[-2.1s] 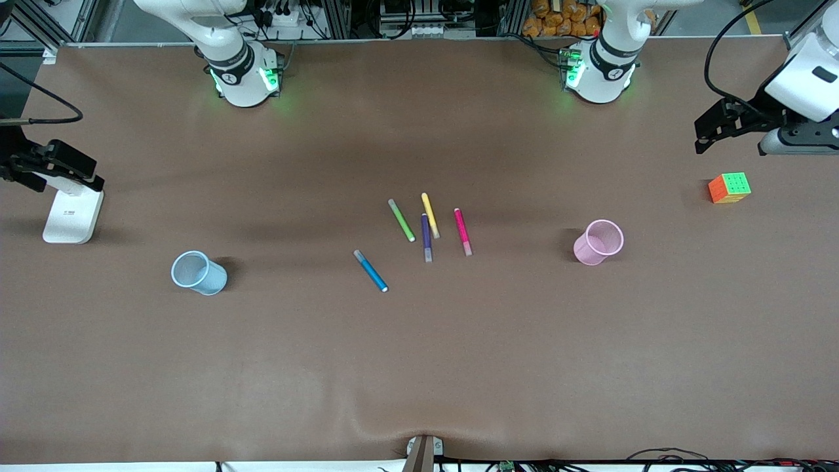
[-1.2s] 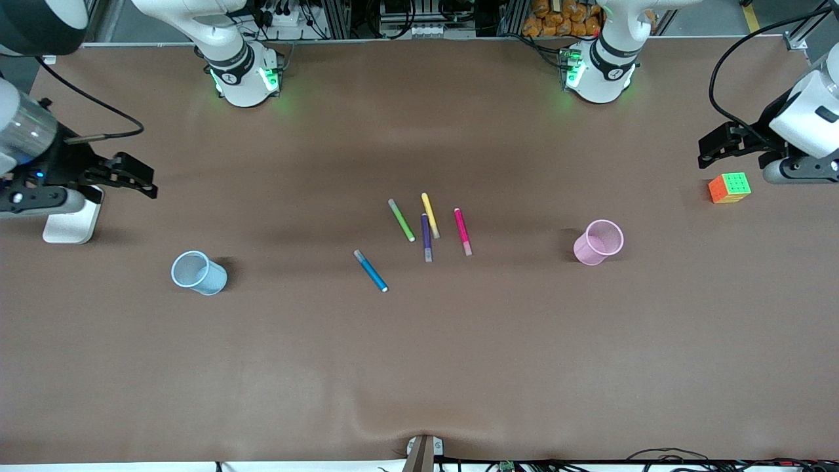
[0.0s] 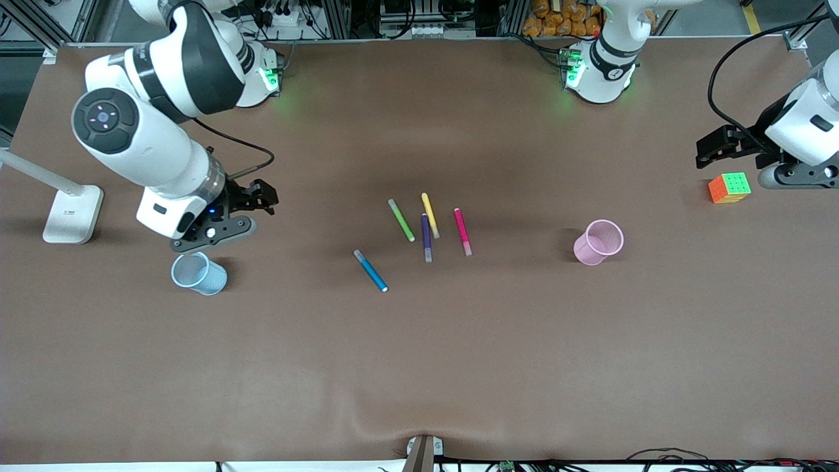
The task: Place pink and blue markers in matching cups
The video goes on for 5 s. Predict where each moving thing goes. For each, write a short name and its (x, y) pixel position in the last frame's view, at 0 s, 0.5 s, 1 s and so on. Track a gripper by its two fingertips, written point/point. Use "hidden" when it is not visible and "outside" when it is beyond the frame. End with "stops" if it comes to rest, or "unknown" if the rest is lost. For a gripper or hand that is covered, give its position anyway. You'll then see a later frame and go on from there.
robot's left gripper: (701, 165)/(754, 163) (696, 163)/(749, 161) (689, 160)/(741, 158) (681, 167)/(732, 163) (673, 172)/(722, 169) (646, 177)/(694, 173) (623, 181)/(670, 177) (574, 188)/(616, 184) (513, 210)/(551, 201) (493, 227)/(528, 217) (484, 224)/(519, 213)
robot's right gripper: (226, 225)/(270, 210) (264, 221)/(305, 203) (301, 236)/(338, 217) (317, 257)/(353, 238) (333, 269)/(366, 251) (343, 277)/(374, 259) (346, 279)/(376, 262) (351, 281)/(378, 266) (363, 278)/(373, 272) stops

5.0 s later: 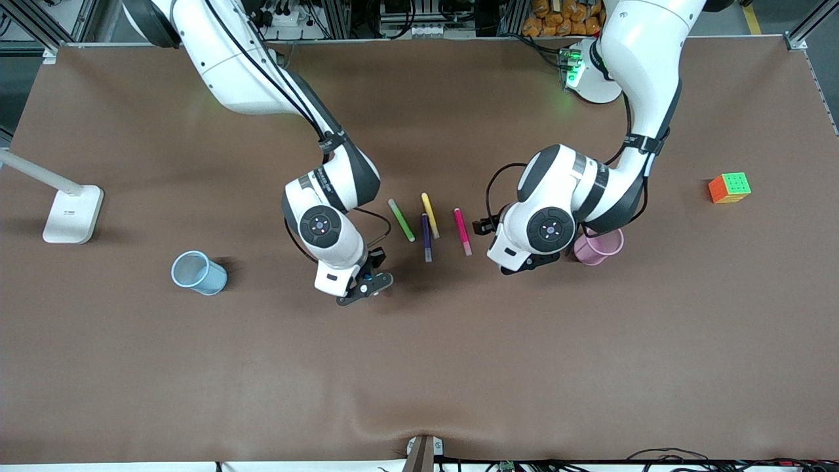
blue marker: (366, 273) (340, 275) (302, 270) (276, 265) (250, 259) (228, 257) (213, 259) (198, 262) (196, 266) (196, 270) (196, 273)
robot's left gripper: (484, 224)/(519, 213) (484, 227)/(519, 215) (483, 229)/(518, 218) (483, 232)/(517, 219) (483, 232)/(517, 216) (480, 227)/(515, 211) (469, 220)/(504, 205) (454, 211)/(488, 196) (456, 214)/(490, 199) (450, 209)/(484, 194) (446, 206)/(479, 191)
robot's right gripper: (362, 275)/(368, 272) (337, 274)/(343, 271) (296, 265)/(302, 261) (270, 255)/(276, 251) (239, 250)/(246, 246) (210, 241)/(217, 238) (183, 241)/(190, 237) (176, 242)/(183, 239) (180, 254)/(186, 250) (180, 261)/(187, 258) (179, 264)/(189, 258)

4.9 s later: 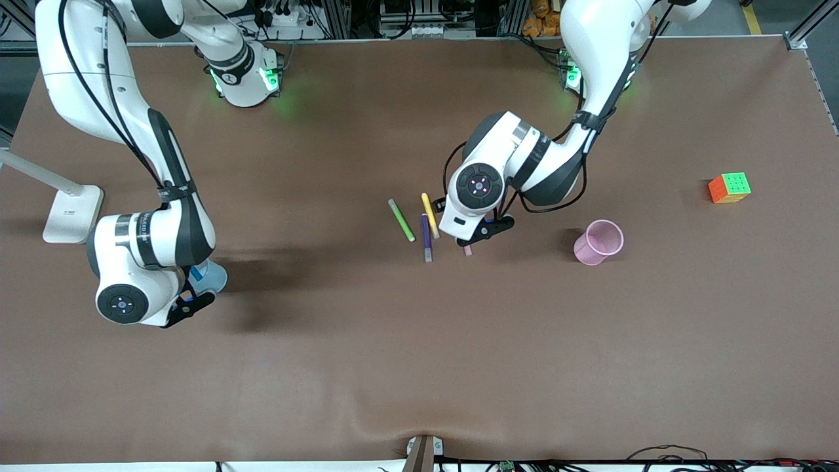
pink marker: (463, 231) (463, 231) (463, 231) (463, 231) (463, 231) (463, 231) (476, 236) (522, 236) (595, 234) (630, 253) (620, 252)
robot's left gripper: (446, 205)/(479, 190) (448, 207)/(480, 193) (450, 215)/(480, 200) (456, 226)/(486, 213) (452, 235)/(478, 225) (459, 235)/(465, 233) (463, 246)/(469, 243) (528, 240)/(535, 237) (600, 241)/(608, 237) (629, 254)/(636, 251) (616, 252)/(622, 249)
robot's right gripper: (180, 263)/(188, 258) (174, 268)/(192, 258) (159, 281)/(187, 267) (139, 286)/(174, 273) (105, 273)/(150, 261) (63, 232)/(115, 224) (16, 175)/(77, 170) outside/(55, 137) outside/(58, 128) stops

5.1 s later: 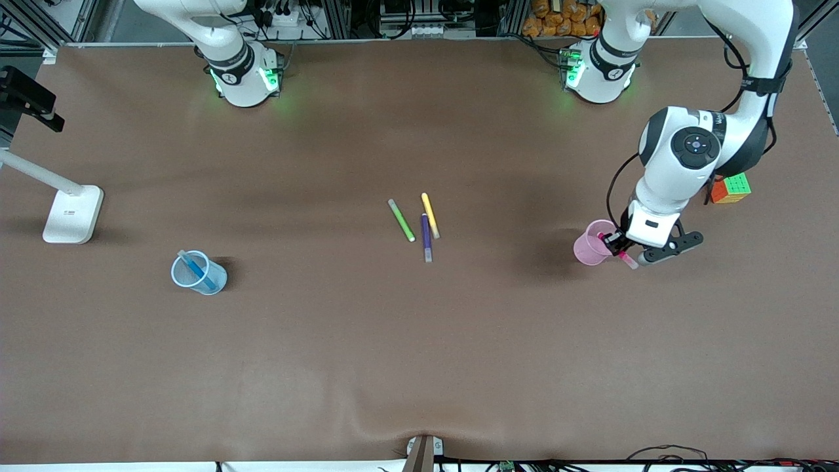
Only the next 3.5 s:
pink marker: (619, 252) (611, 248) (603, 245) stops
robot's left gripper: (615, 251)/(621, 248) (608, 250)/(627, 242) (618, 245)/(656, 230) (634, 230)/(679, 221) (652, 217)/(704, 216) (679, 203)/(736, 201) (688, 177)/(743, 174) (691, 137)/(743, 135)

